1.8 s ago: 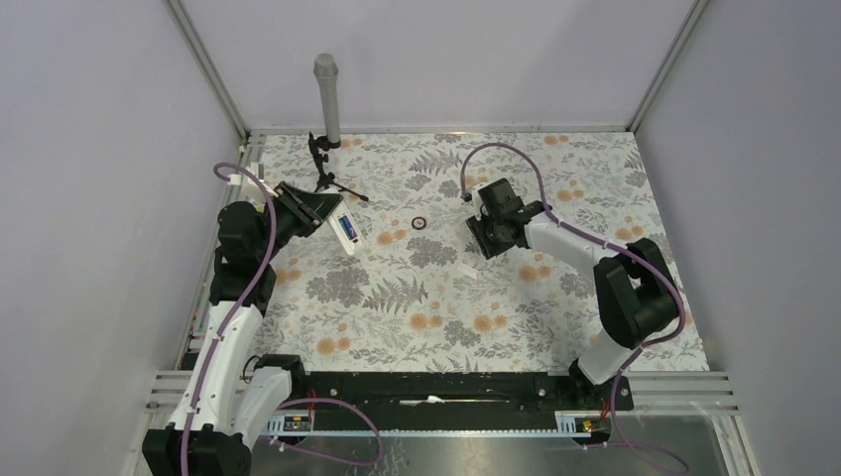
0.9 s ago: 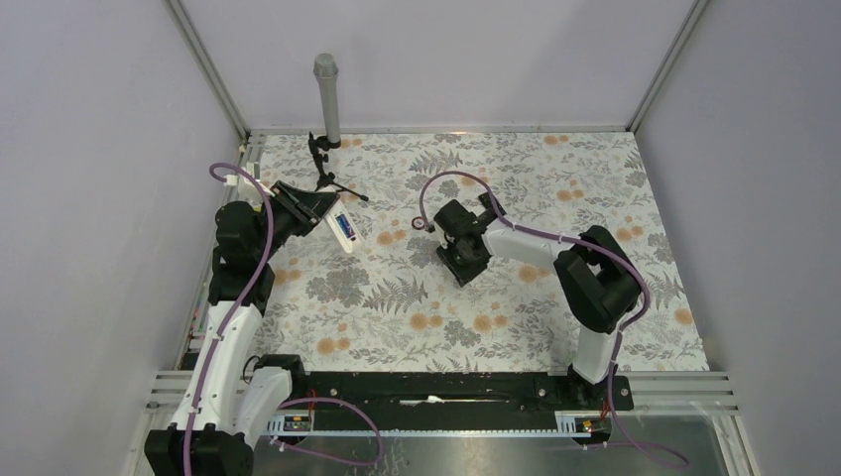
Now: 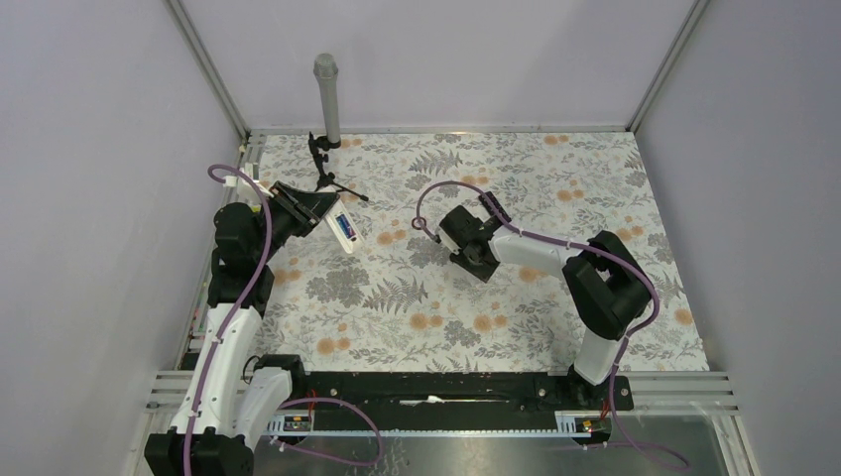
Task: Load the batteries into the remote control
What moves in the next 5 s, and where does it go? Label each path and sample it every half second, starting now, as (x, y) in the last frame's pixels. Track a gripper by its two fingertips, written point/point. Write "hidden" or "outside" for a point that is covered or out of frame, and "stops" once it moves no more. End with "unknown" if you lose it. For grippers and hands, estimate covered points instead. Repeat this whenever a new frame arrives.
white remote control: (343, 225) (343, 225) (342, 225) (342, 226) (342, 226) (346, 221) (351, 215) (358, 205) (366, 193) stops
robot's left gripper: (332, 197)/(336, 193) (333, 197)/(336, 193) (331, 197)/(334, 194) (331, 199)/(334, 195) (331, 198)/(334, 195) (331, 198)/(334, 195) (335, 193)/(336, 189) (353, 179)/(353, 175) (351, 170)/(350, 165) stops
robot's right gripper: (487, 274)/(493, 265) (480, 287)/(485, 279) (470, 287)/(475, 279) (472, 290)/(476, 282) (471, 287)/(473, 282) (469, 283)/(469, 283) (421, 231)/(421, 231) (390, 175)/(390, 175) (371, 172)/(371, 172) (366, 168)/(366, 168) (364, 166)/(364, 166)

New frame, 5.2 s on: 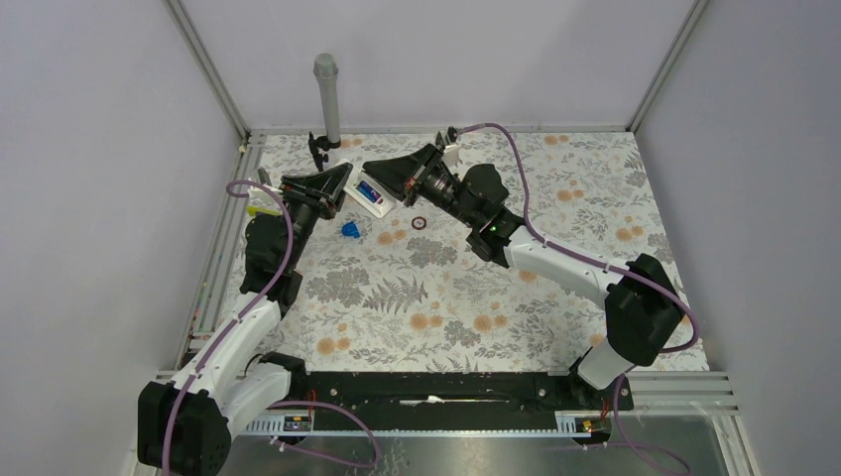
white remote control: (367, 191) (367, 189) (368, 188) (369, 189) (370, 191) (369, 190) (370, 189) (373, 191) (381, 206) (390, 223) (389, 225)
white battery cover: hidden hidden hidden hidden (384, 192) (380, 191) (379, 191) (381, 193) (388, 208) (396, 226) (394, 228)
robot's left gripper: (351, 168)/(349, 163) (351, 166)/(349, 162) (353, 166)/(351, 161) (354, 168)/(352, 163) (355, 171)/(352, 165) (354, 170)/(352, 164) (355, 170)/(352, 164) (355, 165)/(353, 160) (373, 180)/(372, 174) (388, 197)/(388, 191) (390, 198)/(391, 193)
robot's right gripper: (364, 165)/(364, 165) (364, 164)/(364, 164) (365, 169)/(365, 169) (374, 175)/(374, 175) (386, 182)/(386, 182) (395, 187)/(395, 187) (398, 186)/(398, 188) (407, 184)/(407, 193) (413, 206)/(438, 185) (413, 245)/(427, 213) (402, 246)/(409, 224)

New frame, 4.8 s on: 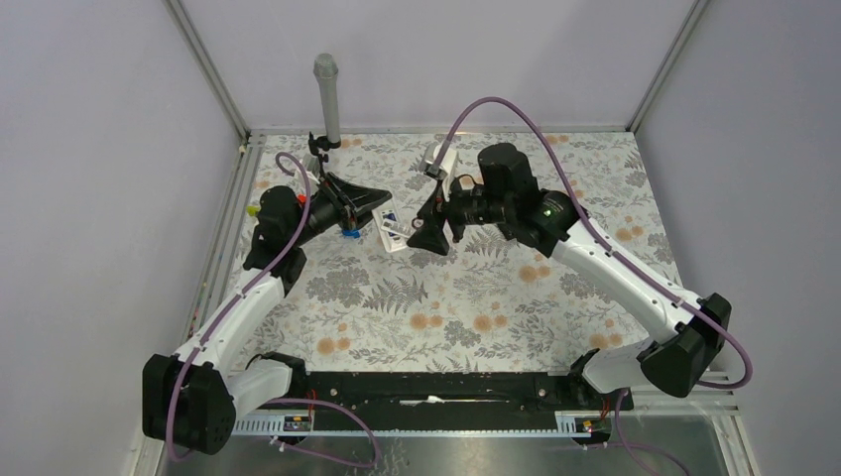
robot's right gripper: (407, 242)/(416, 216) (401, 244)/(405, 230) (401, 238)/(403, 231) (397, 229)/(401, 224) (397, 229)/(406, 222) (386, 244)/(403, 221) (378, 243)/(392, 221) (381, 234)/(389, 223) (379, 227)/(387, 220) (374, 221)/(382, 216) (375, 218)/(383, 214)

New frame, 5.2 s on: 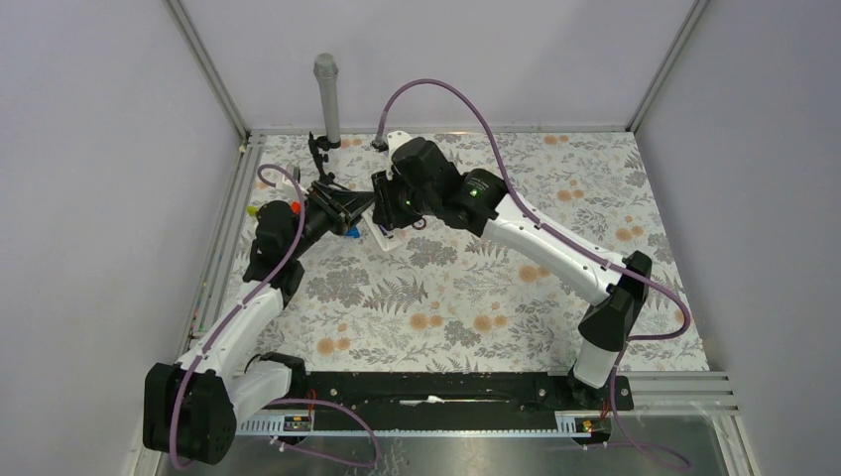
robot's left gripper: (374, 198)/(375, 193) (370, 195)/(370, 191) (369, 198)/(369, 193) (370, 202)/(370, 197) (369, 201)/(369, 196) (368, 200)/(368, 194) (366, 195)/(366, 190) (364, 190)/(363, 185) (363, 189)/(361, 184) (357, 194)/(356, 189) (353, 204)/(354, 199)
robot's right gripper: (375, 218)/(384, 214) (372, 222)/(382, 218) (370, 223)/(382, 217) (371, 222)/(381, 217) (375, 217)/(383, 213) (373, 217)/(379, 215) (368, 210)/(376, 206) (356, 208)/(382, 199) (380, 204)/(409, 203) (400, 200)/(429, 203) (460, 190)/(490, 197)

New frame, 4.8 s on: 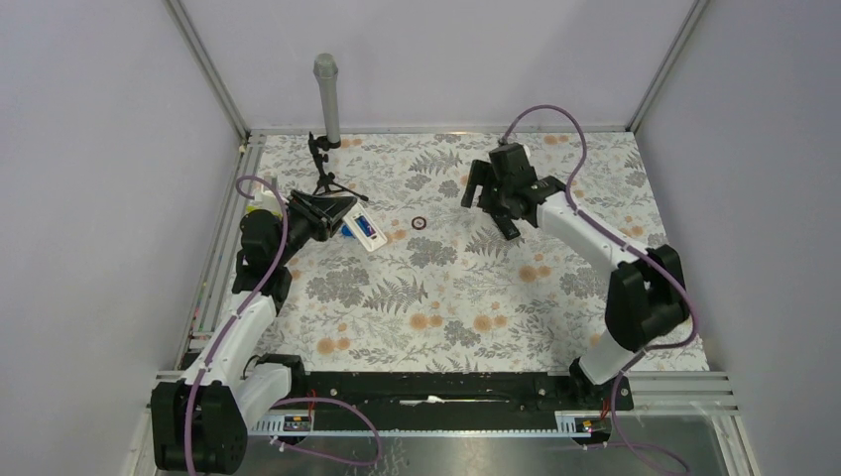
white remote control: (364, 226) (362, 227) (360, 225) (358, 222) (355, 222) (352, 224) (350, 227) stops
robot's left gripper: (353, 202)/(354, 198) (352, 206)/(353, 201) (349, 203)/(350, 198) (349, 201)/(350, 196) (342, 197)/(343, 193) (340, 201)/(342, 196) (340, 203)/(341, 199) (337, 207)/(339, 203) stops
robot's right gripper: (464, 201)/(494, 209) (469, 160)/(491, 168) (471, 153)/(481, 158) (474, 177)/(484, 182) (456, 198)/(458, 198) (469, 229)/(469, 229) (475, 253)/(480, 252) (469, 247)/(475, 243) (468, 257)/(473, 250) (468, 258)/(470, 255) (463, 252)/(463, 252)

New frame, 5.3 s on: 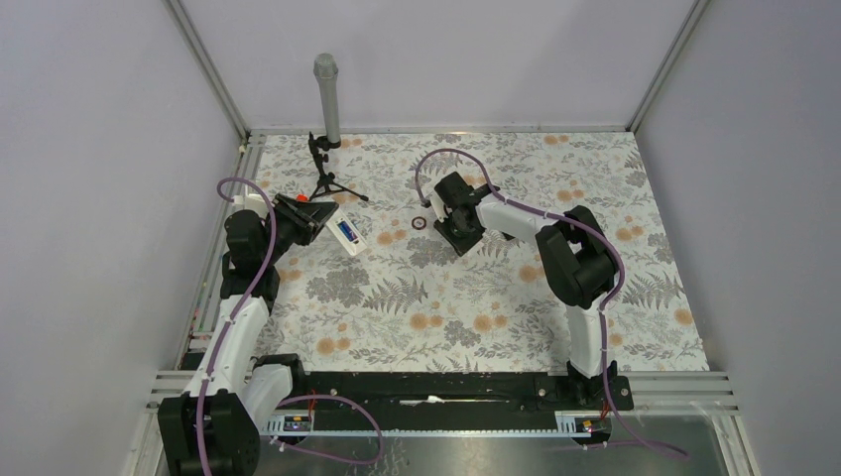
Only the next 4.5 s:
white remote control: (346, 230) (346, 230) (356, 226) (376, 215) (390, 204) (396, 219) (403, 248) (406, 262) (405, 268) (405, 270)
white battery cover: hidden hidden (424, 193) (415, 182) (402, 179) (414, 194) (437, 208) (446, 213) stops
robot's left gripper: (333, 208)/(335, 203) (333, 208)/(335, 203) (332, 203)/(334, 198) (366, 193)/(367, 189) (375, 176)/(376, 171) (387, 212)/(389, 206) (396, 243)/(399, 237) (392, 257)/(399, 238) (383, 277)/(395, 246) (362, 285)/(380, 254)
robot's right gripper: (460, 254)/(465, 249) (464, 252)/(464, 252) (447, 235)/(447, 235) (408, 178)/(408, 178) (395, 170)/(395, 170) (413, 196)/(413, 196) (439, 205)/(439, 205) (443, 208)/(443, 208) (446, 205)/(446, 205) (451, 199)/(451, 199)

